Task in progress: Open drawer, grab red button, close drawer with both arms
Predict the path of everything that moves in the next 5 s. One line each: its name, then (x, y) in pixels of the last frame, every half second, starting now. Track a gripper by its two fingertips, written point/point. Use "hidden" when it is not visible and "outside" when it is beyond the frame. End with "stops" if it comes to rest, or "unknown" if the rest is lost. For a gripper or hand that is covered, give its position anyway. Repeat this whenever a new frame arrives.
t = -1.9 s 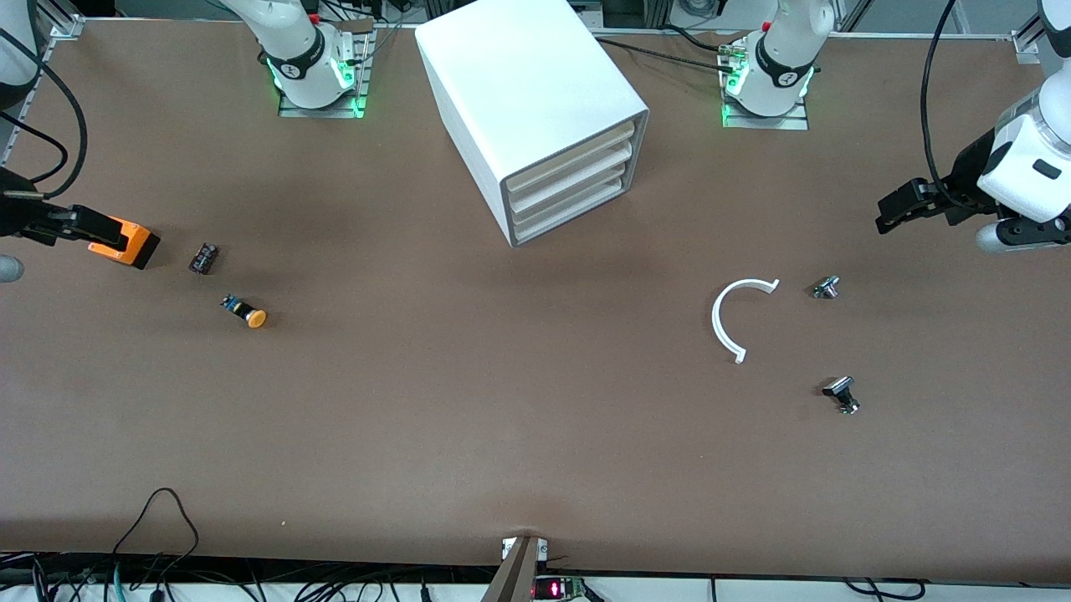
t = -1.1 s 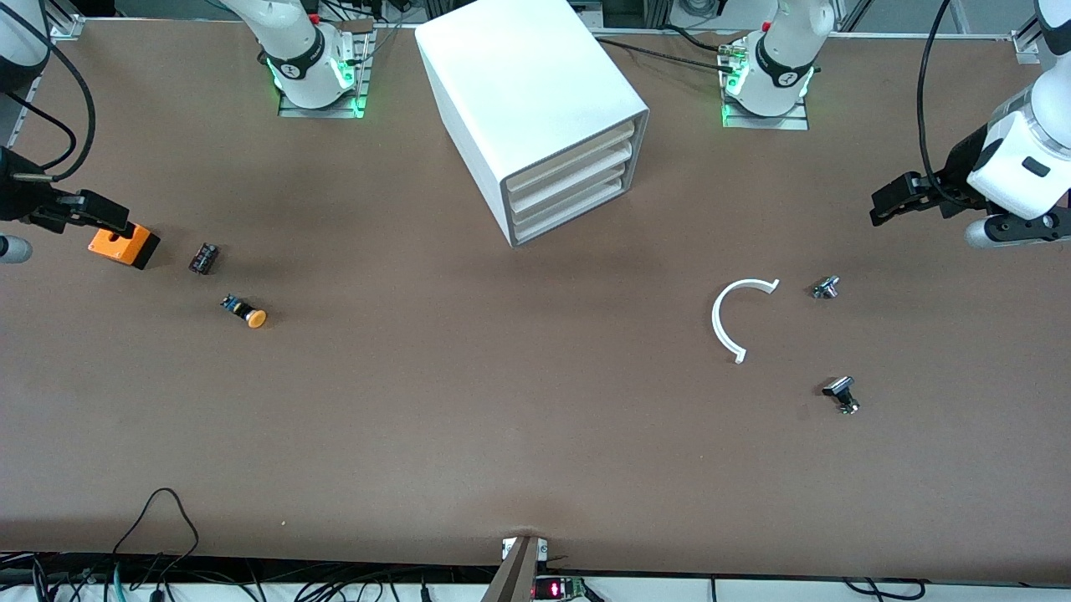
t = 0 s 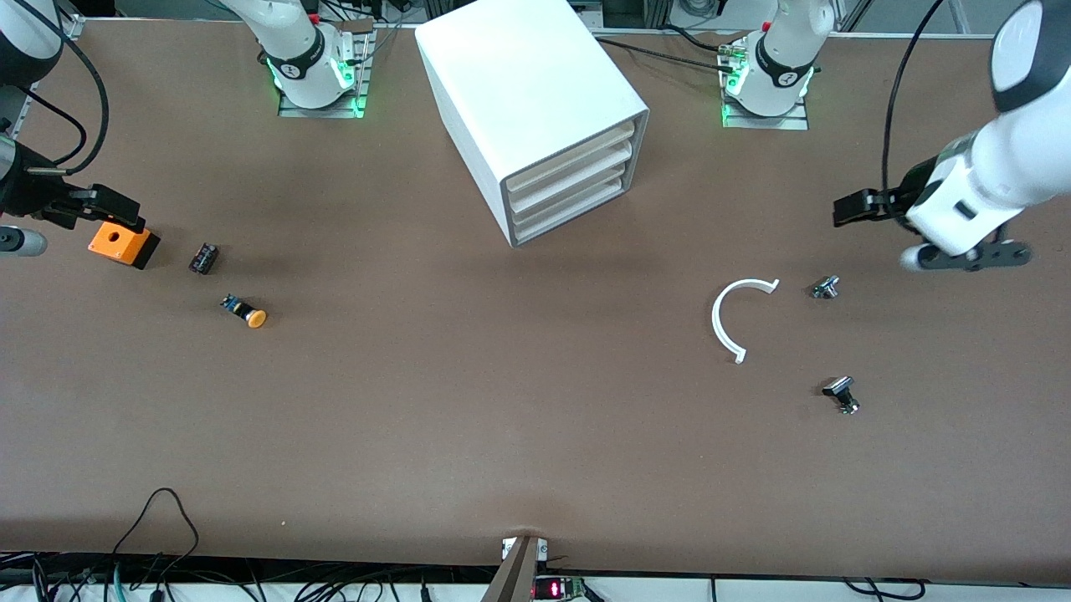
white drawer: (542, 107) (542, 107) (542, 107) (542, 107) (542, 107) (542, 107) (570, 157) (596, 204) (599, 212) (603, 220) (604, 222)
robot's left gripper: (838, 220)/(900, 217) (788, 203)/(828, 221) (710, 207)/(738, 221) (627, 199)/(650, 206) (593, 175)/(616, 184) (579, 166)/(596, 173) (603, 195)/(610, 199) (639, 244)/(644, 246) (668, 279)/(690, 287) (765, 293)/(796, 307) (865, 232)/(918, 246)
robot's right gripper: (76, 223)/(139, 227) (83, 231)/(146, 234) (104, 243)/(165, 245) (114, 246)/(176, 240) (126, 249)/(189, 239) (115, 252)/(179, 242) (170, 272)/(230, 258) (241, 292)/(297, 269) (358, 292)/(406, 257) (492, 268)/(523, 220) (549, 263)/(561, 215)

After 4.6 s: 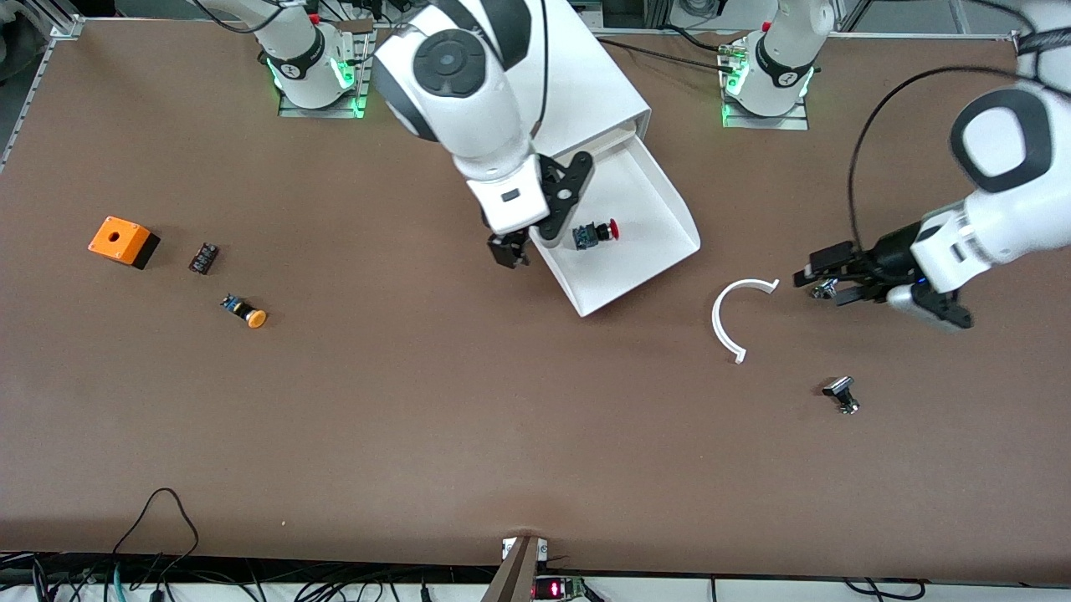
red push button: (594, 232) (594, 232) (594, 232) (594, 234) (598, 245) (583, 260) (526, 290) (405, 338) (330, 344) stops
robot's left gripper: (794, 283)/(832, 300) (891, 211)/(953, 219) (891, 215)/(957, 214) (892, 217)/(958, 216) (893, 217)/(959, 215) (890, 216)/(957, 215) (890, 216)/(956, 215) (891, 220)/(957, 219) (885, 231)/(951, 230) (859, 257)/(920, 257) (782, 306)/(831, 294)
robot's right gripper: (522, 262)/(547, 214) (561, 259)/(568, 212) (590, 254)/(588, 212) (585, 263)/(580, 222) (588, 264)/(586, 240) (588, 268)/(587, 250) (506, 307)/(514, 285) (383, 342)/(398, 324) (301, 338)/(318, 325) (307, 341)/(321, 327) (288, 359)/(321, 330)

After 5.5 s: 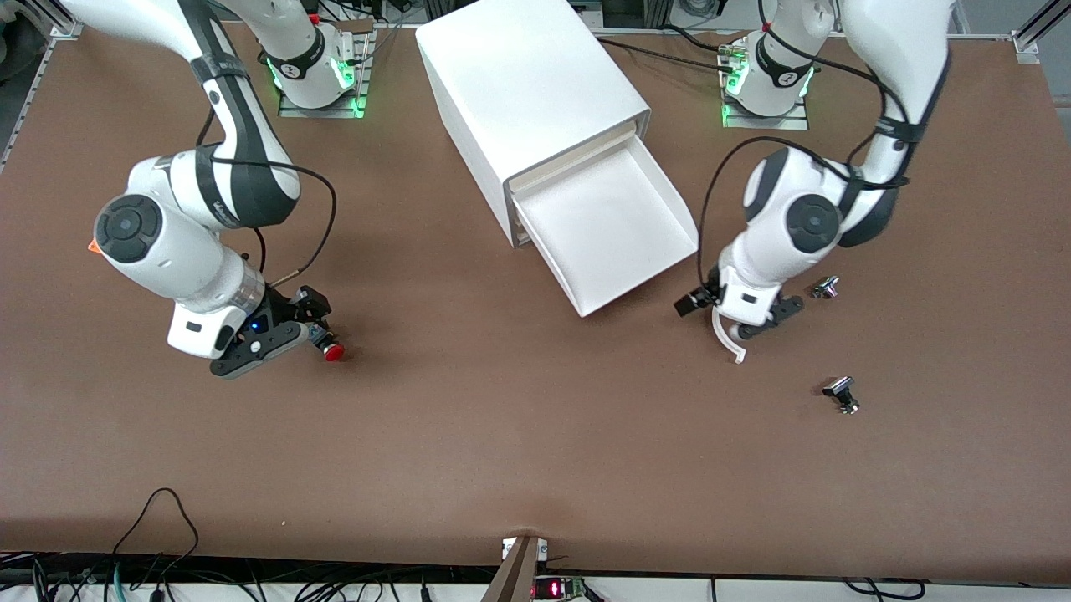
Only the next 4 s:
white drawer: (604, 222) (588, 193) (560, 142) (545, 113) stops
robot's left gripper: (680, 309)/(718, 289) (628, 272)/(665, 252) (583, 208)/(622, 190) (578, 190)/(617, 174) (588, 207)/(626, 188) (686, 290)/(717, 262) (820, 288)/(864, 275) (903, 220)/(965, 218) (905, 204)/(970, 203)
robot's right gripper: (271, 350)/(320, 326) (236, 319)/(294, 311) (147, 289)/(210, 290) (108, 275)/(168, 280) (101, 246)/(163, 249) (87, 240)/(149, 244) (84, 247)/(146, 249) (68, 218)/(132, 220) (73, 217)/(137, 219)

